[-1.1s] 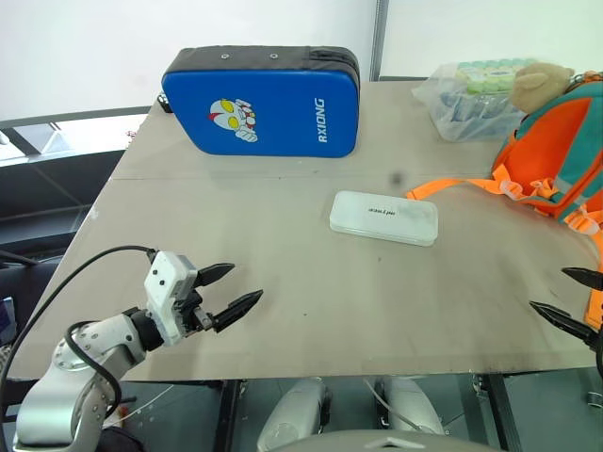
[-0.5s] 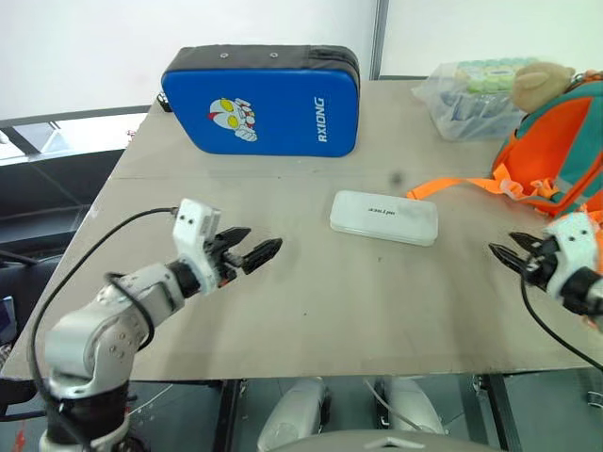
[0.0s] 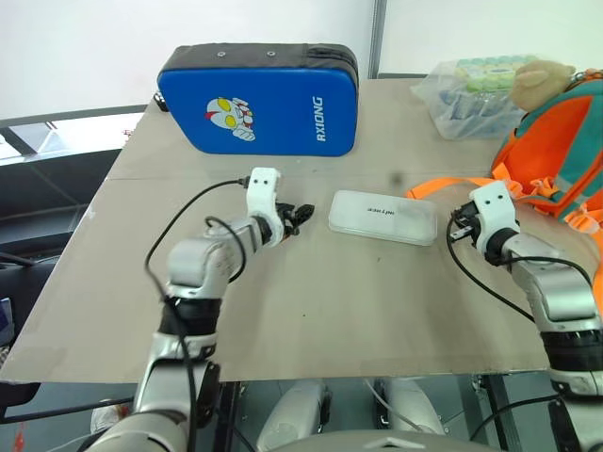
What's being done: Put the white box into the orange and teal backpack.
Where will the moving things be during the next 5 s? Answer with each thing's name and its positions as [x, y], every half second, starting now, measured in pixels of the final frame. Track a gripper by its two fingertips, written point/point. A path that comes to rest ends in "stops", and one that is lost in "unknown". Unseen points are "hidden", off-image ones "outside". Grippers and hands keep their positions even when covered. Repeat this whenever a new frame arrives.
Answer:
white box: [383, 218] [378, 228] [371, 242] [364, 255] [349, 254] [336, 252] [332, 245] [304, 218] [262, 176] [220, 135] [232, 167]
orange and teal backpack: [568, 153] [568, 153] [568, 153] [568, 153] [564, 151] [564, 151] [564, 151] [526, 154] [462, 161] [398, 167] [399, 170]
beige plush keychain: [541, 87] [540, 86] [540, 86] [539, 86] [533, 85] [533, 85] [533, 85] [482, 104] [396, 135] [310, 167] [319, 176]
left gripper: [314, 206]/[295, 206] [304, 216]/[293, 217] [295, 232]/[287, 235] [287, 249]/[281, 252] [312, 248]/[303, 251] [320, 248]/[312, 252] [320, 242]/[312, 248] [295, 218]/[288, 224] [255, 180]/[250, 188] [215, 142]/[212, 153] [220, 172]/[213, 180]
right gripper: [452, 215]/[465, 206] [440, 220]/[451, 212] [431, 231]/[440, 225] [422, 242]/[430, 237] [406, 241]/[412, 237] [414, 232]/[420, 229] [524, 199]/[532, 194] [521, 174]/[527, 179] [465, 174]/[471, 180] [410, 175]/[416, 182] [403, 197]/[410, 202]

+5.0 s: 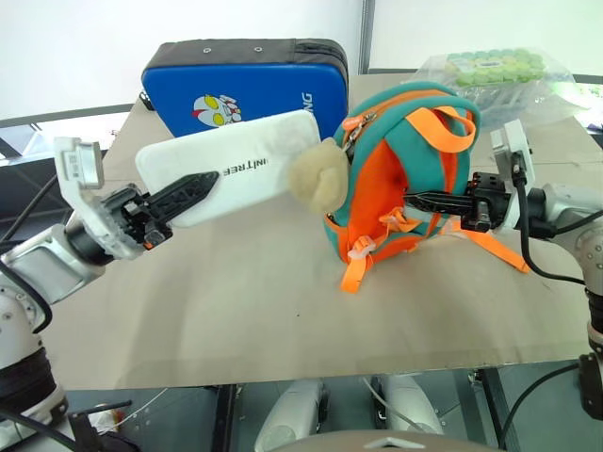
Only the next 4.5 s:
white box: [232, 167] [258, 184] [278, 169] [328, 173] hidden hidden hidden hidden hidden hidden
orange and teal backpack: [399, 170] [403, 172] [405, 170] [414, 171] [415, 171] [410, 168] [403, 163] [396, 154] [400, 146] [411, 138]
beige plush keychain: [319, 176] [379, 180] [339, 171] [356, 177] [342, 185] [352, 177] [353, 153] [322, 166] [312, 218] [318, 190]
left gripper: [220, 172]/[213, 180] [238, 190]/[231, 195] [267, 177]/[260, 181] [330, 179]/[322, 181] [373, 170]/[366, 169] [318, 184]/[307, 173] [349, 170]/[335, 160] [309, 181]/[303, 181] [303, 229]/[294, 228] [313, 201]/[299, 200]
right gripper: [403, 197]/[410, 202] [404, 199]/[410, 204] [402, 202]/[409, 207] [399, 206]/[406, 210] [390, 205]/[397, 209] [383, 202]/[389, 205] [392, 177]/[397, 182] [415, 130]/[417, 137] [433, 128]/[435, 137] [431, 157]/[436, 168]

